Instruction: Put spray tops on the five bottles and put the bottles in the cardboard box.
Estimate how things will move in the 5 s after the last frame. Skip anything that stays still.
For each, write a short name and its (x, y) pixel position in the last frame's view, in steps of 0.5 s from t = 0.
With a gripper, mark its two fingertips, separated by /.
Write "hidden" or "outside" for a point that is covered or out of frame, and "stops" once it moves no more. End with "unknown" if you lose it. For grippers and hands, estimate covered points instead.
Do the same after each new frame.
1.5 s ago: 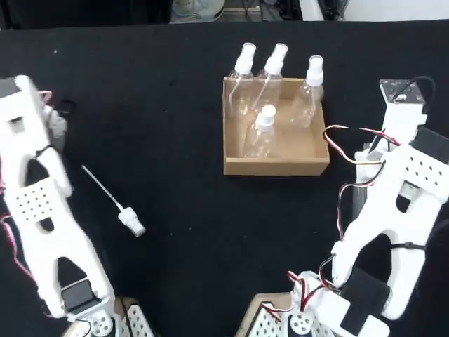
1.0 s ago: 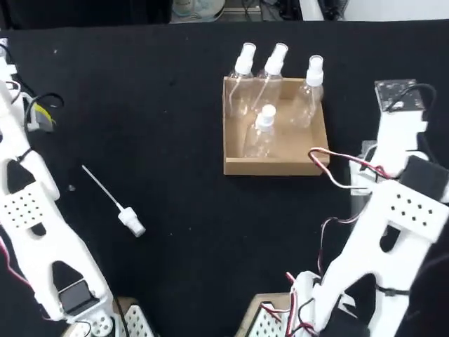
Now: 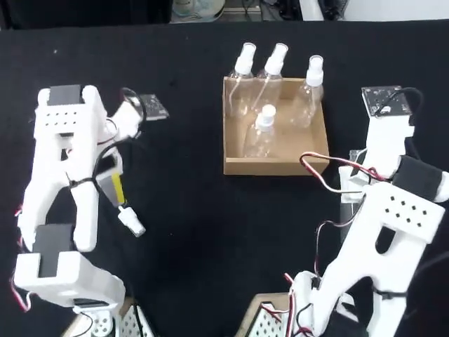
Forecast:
white spray top with tube: (122, 211) (122, 211) (122, 211) (121, 210) (117, 207) (113, 204) (109, 191) (108, 191) (105, 189) (81, 152) (120, 113)
clear plastic bottle: (356, 201) (355, 204) (354, 207) (353, 209) (351, 208) (349, 207) (327, 200) (320, 199) (295, 194) (226, 185) (209, 184)
left gripper: (123, 206)/(102, 211) (125, 216)/(109, 217) (127, 226)/(116, 223) (129, 232)/(122, 225) (130, 221)/(123, 214) (131, 211)/(125, 203) (129, 193)/(121, 186) (127, 197)/(118, 190) (121, 194)/(112, 189) (96, 149)/(85, 147) (137, 102)/(116, 102)
right gripper: (342, 190)/(371, 192) (341, 193)/(370, 195) (340, 196)/(370, 198) (339, 199)/(369, 200) (337, 198)/(367, 199) (335, 197)/(365, 198) (313, 189)/(343, 189) (306, 189)/(336, 188) (281, 185)/(310, 183) (208, 185)/(236, 170) (188, 181)/(218, 162)

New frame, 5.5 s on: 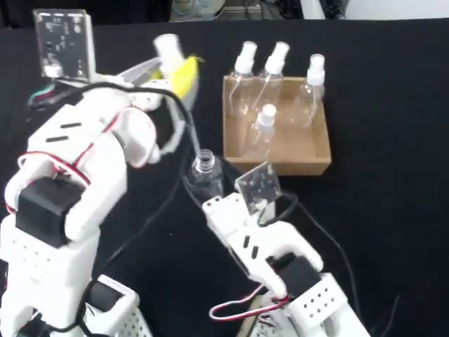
white spray top with tube: (177, 76) (184, 80) (190, 84) (195, 88) (197, 91) (199, 122) (205, 161) (204, 159) (244, 142) (284, 124) (324, 107)
clear plastic bottle: (208, 184) (208, 184) (208, 184) (208, 184) (208, 184) (208, 184) (208, 184) (208, 184) (244, 166) (280, 148) (316, 131)
left gripper: (195, 58)/(163, 58) (202, 63)/(171, 62) (208, 68)/(179, 66) (212, 72)/(184, 69) (215, 75)/(187, 72) (214, 111)/(189, 107) (207, 120)/(170, 113) (178, 114)/(143, 109) (165, 126)/(133, 124) (151, 137)/(122, 139) (138, 148)/(112, 154)
right gripper: (184, 175)/(215, 156) (184, 175)/(215, 156) (184, 175)/(215, 156) (184, 175)/(215, 156) (184, 175)/(215, 156) (184, 176)/(214, 156) (184, 176)/(215, 157) (184, 176)/(215, 157) (223, 154)/(254, 143) (263, 133)/(293, 129) (302, 112)/(332, 116)

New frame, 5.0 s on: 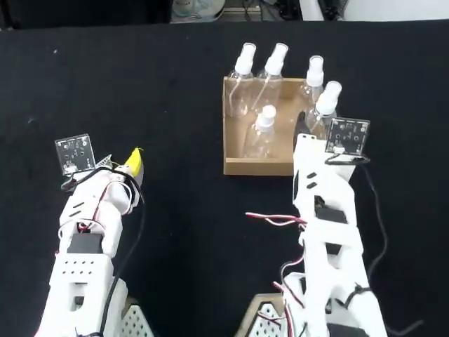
white spray top with tube: (324, 107) (316, 103) (310, 98) (313, 88) (310, 88) (307, 91) (305, 97) (303, 108) (304, 111) stops
clear plastic bottle: (316, 131) (309, 128) (304, 124) (307, 114) (303, 114) (300, 116) (299, 121) (298, 130) stops
right gripper: (302, 112)/(332, 116) (295, 110)/(325, 113) (289, 107)/(320, 109) (291, 96)/(324, 99) (288, 99)/(319, 101) (286, 103)/(316, 104) (284, 108)/(314, 110) (283, 117)/(313, 118) (284, 119)/(315, 121) stops

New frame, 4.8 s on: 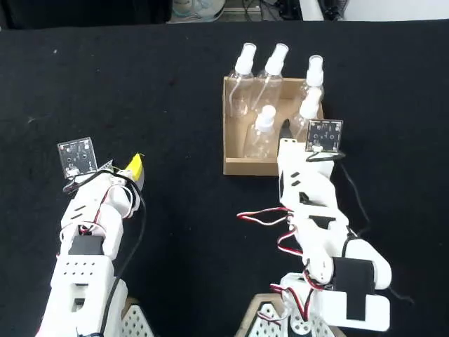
white spray top with tube: (307, 112) (307, 112) (308, 112) (313, 112) (318, 110) (324, 117) stops
clear plastic bottle: (300, 133) (300, 133) (300, 132) (301, 131) (302, 128) (290, 133) stops
right gripper: (287, 119)/(318, 122) (287, 119)/(318, 122) (287, 119)/(318, 123) (286, 122)/(322, 125) (286, 123)/(328, 126) (285, 129)/(330, 130) (299, 138)/(338, 132) (297, 123)/(335, 137) (297, 115)/(328, 143) (297, 115)/(323, 144) (296, 114)/(321, 143)

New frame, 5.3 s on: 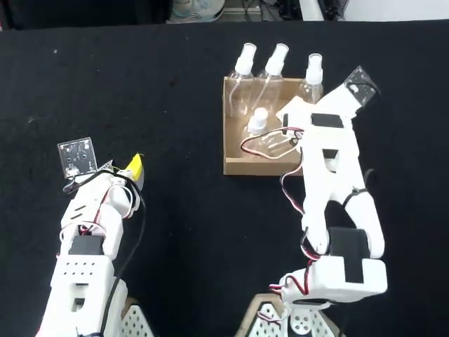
white spray top with tube: (324, 117) (325, 116) (325, 115) (334, 113) (346, 110) (349, 94) (334, 92) (312, 91) (298, 94) (290, 98) (295, 100)
clear plastic bottle: (290, 135) (289, 136) (289, 138) (297, 137) (310, 134) (316, 125) (312, 123) (304, 120) (295, 123) (288, 126) (293, 128)
right gripper: (296, 114)/(319, 142) (298, 113)/(318, 139) (301, 113)/(316, 137) (309, 113)/(323, 136) (318, 112)/(335, 135) (311, 107)/(336, 127) (301, 109)/(330, 120) (287, 112)/(319, 115) (278, 116)/(311, 114) (272, 119)/(305, 114) (276, 122)/(309, 117)

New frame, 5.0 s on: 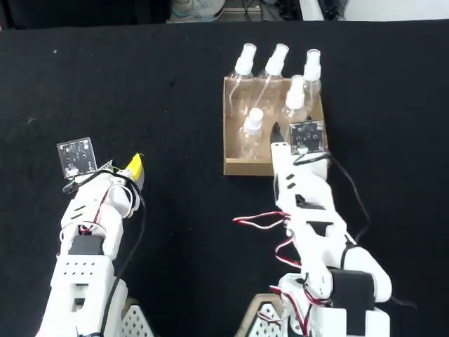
white spray top with tube: (295, 100) (299, 100) (302, 104) (306, 106) (310, 105) (315, 104) (316, 101) (310, 103) stops
clear plastic bottle: (293, 128) (296, 128) (299, 132) (301, 134) (303, 132) (304, 131) (298, 130) (289, 133) stops
clear bottle with white sprayer: (306, 91) (306, 91) (306, 91) (306, 91) (306, 91) (306, 91) (301, 86) (295, 84) stops
right gripper: (276, 122)/(309, 117) (279, 122)/(312, 117) (282, 126)/(314, 123) (284, 129)/(317, 128) (284, 129)/(325, 128) (285, 129)/(333, 128) (289, 128)/(341, 129) (299, 123)/(347, 133) (300, 113)/(341, 133) (293, 105)/(327, 128) (289, 108)/(319, 128)

